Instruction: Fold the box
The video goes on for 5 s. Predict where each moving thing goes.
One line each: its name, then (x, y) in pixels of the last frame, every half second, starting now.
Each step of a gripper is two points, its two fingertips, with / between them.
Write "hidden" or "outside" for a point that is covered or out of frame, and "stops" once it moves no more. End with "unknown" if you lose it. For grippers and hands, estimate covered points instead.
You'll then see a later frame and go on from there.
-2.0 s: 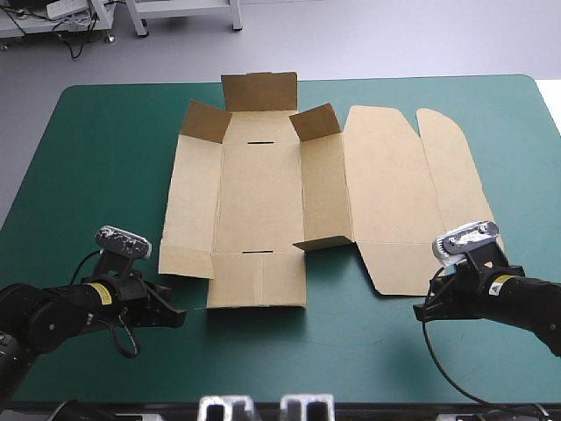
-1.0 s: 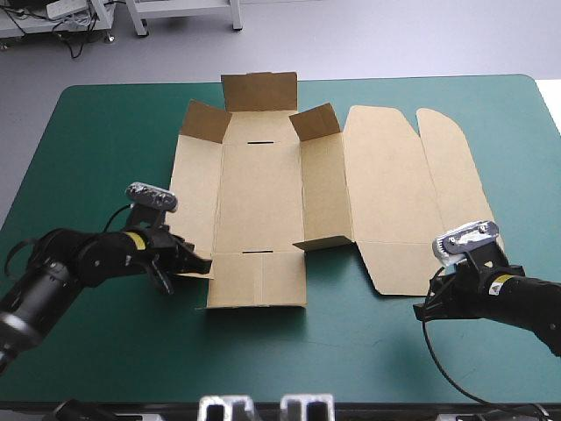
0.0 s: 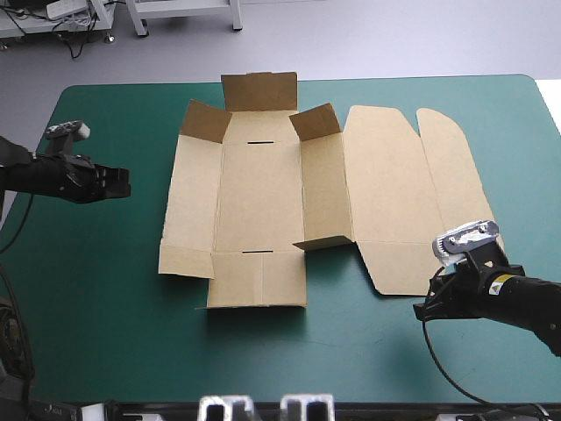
brown cardboard box: (321, 193) (321, 193) (320, 189) (318, 185) (329, 182) (333, 224) (330, 256) (326, 268) (317, 276) (315, 276) (310, 276)
left gripper: (127, 191)/(126, 182) (155, 205)/(155, 196) (167, 199)/(166, 192) (179, 192)/(176, 188) (201, 181)/(197, 178) (241, 152)/(238, 147) (268, 148)/(266, 141) (274, 161)/(272, 152) (271, 173)/(270, 163) stops
right gripper: (430, 303)/(433, 296) (428, 298)/(431, 291) (428, 299)/(431, 292) (428, 299)/(431, 292) (428, 298)/(431, 291) (436, 254)/(439, 246) (435, 191)/(438, 184) (424, 137)/(427, 131) (414, 110)/(417, 104) (409, 123)/(411, 116) (399, 156)/(400, 150)

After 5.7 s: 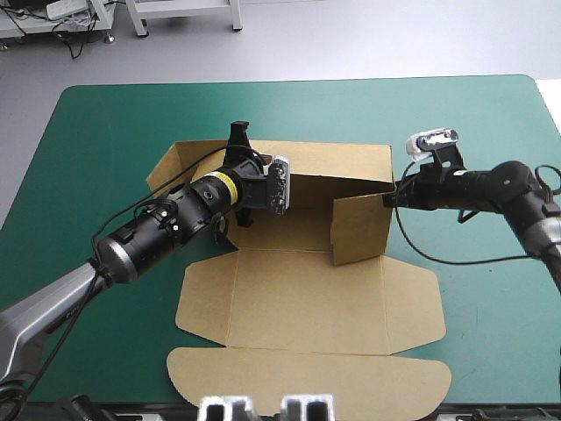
brown cardboard box: (303, 276) (303, 276) (305, 276) (309, 277) (314, 279) (321, 282) (318, 276) (320, 272) (322, 270) stops
left gripper: (274, 176)/(274, 167) (274, 176)/(274, 166) (276, 177)/(276, 167) (282, 179)/(280, 169) (286, 193)/(281, 169) (276, 218)/(263, 173) (230, 211)/(203, 168) (178, 202)/(158, 173) (127, 194)/(121, 182) (124, 190)/(120, 182) (118, 187)/(116, 181)
right gripper: (384, 203)/(384, 197) (378, 223)/(379, 217) (375, 236)/(378, 226) (375, 240)/(383, 219) (373, 245)/(386, 214) (372, 246)/(383, 215) (370, 234)/(378, 203) (374, 215)/(383, 195) (380, 195)/(390, 188) (371, 196)/(382, 191) (367, 188)/(384, 183)

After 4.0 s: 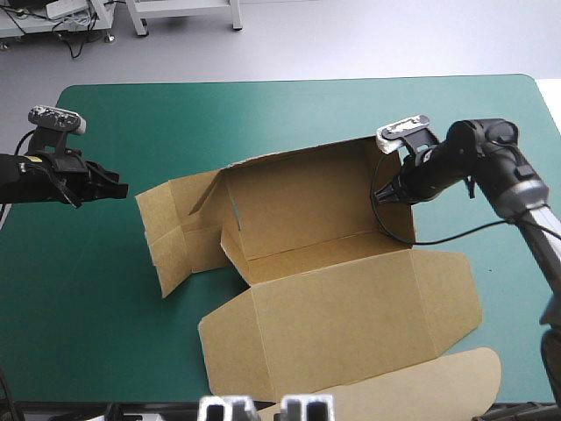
brown cardboard box: (323, 270) (321, 268) (320, 268) (320, 268) (324, 261) (332, 224) (339, 207) (346, 205) (345, 204) (339, 203) (335, 199)
left gripper: (124, 194)/(119, 182) (124, 190)/(120, 182) (118, 187)/(116, 181) (111, 186)/(111, 181) (112, 187)/(112, 182) (113, 176)/(113, 171) (145, 165)/(145, 160) (201, 154)/(201, 149) (236, 147)/(236, 143) (244, 151)/(244, 146) (252, 154)/(250, 147)
right gripper: (380, 194)/(390, 188) (370, 196)/(382, 191) (368, 188)/(385, 182) (370, 181)/(391, 174) (377, 190)/(388, 188) (403, 150)/(415, 149) (413, 131)/(426, 131) (412, 129)/(425, 129) (402, 128)/(415, 127) (389, 126)/(402, 124) (383, 124)/(396, 123)

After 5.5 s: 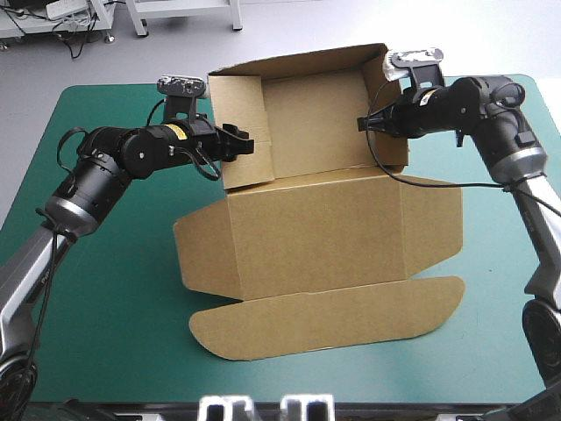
brown cardboard box: (319, 196) (303, 222) (311, 258) (316, 279) (317, 284) (318, 284) (318, 284) (318, 284) (319, 285) (335, 278) (386, 245)
left gripper: (248, 149)/(240, 139) (231, 160)/(216, 156) (234, 185)/(221, 183) (242, 201)/(229, 199) (247, 205)/(229, 198) (240, 191)/(218, 179) (204, 198)/(186, 184) (152, 287)/(139, 269) (140, 320)/(129, 302) stops
right gripper: (370, 126)/(383, 125) (364, 148)/(375, 147) (370, 182)/(381, 181) (374, 204)/(385, 203) (368, 208)/(392, 204) (367, 193)/(403, 186) (378, 174)/(408, 166) (369, 182)/(399, 174) (363, 196)/(388, 190) (382, 184)/(392, 181) (424, 144)/(435, 142)

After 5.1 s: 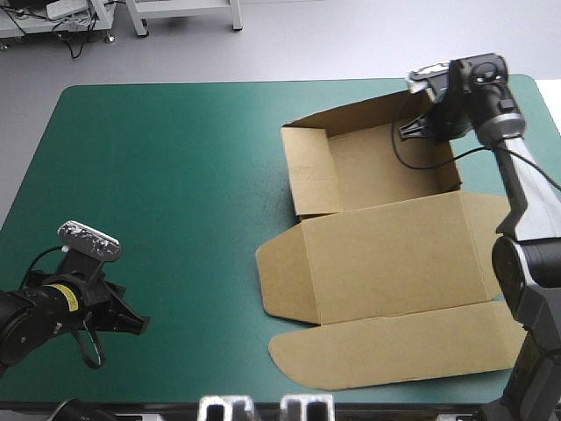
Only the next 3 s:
brown cardboard box: (391, 241) (460, 218) (477, 220) stops
left gripper: (136, 319)/(126, 303) (136, 319)/(126, 303) (136, 319)/(126, 303) (138, 320)/(128, 304) (146, 321)/(139, 308) (154, 316)/(149, 306) (168, 313)/(164, 305)
right gripper: (429, 140)/(439, 138) (539, 146)/(550, 146) outside outside (474, 84)/(484, 74) (428, 166)/(435, 155) (415, 278)/(419, 269)

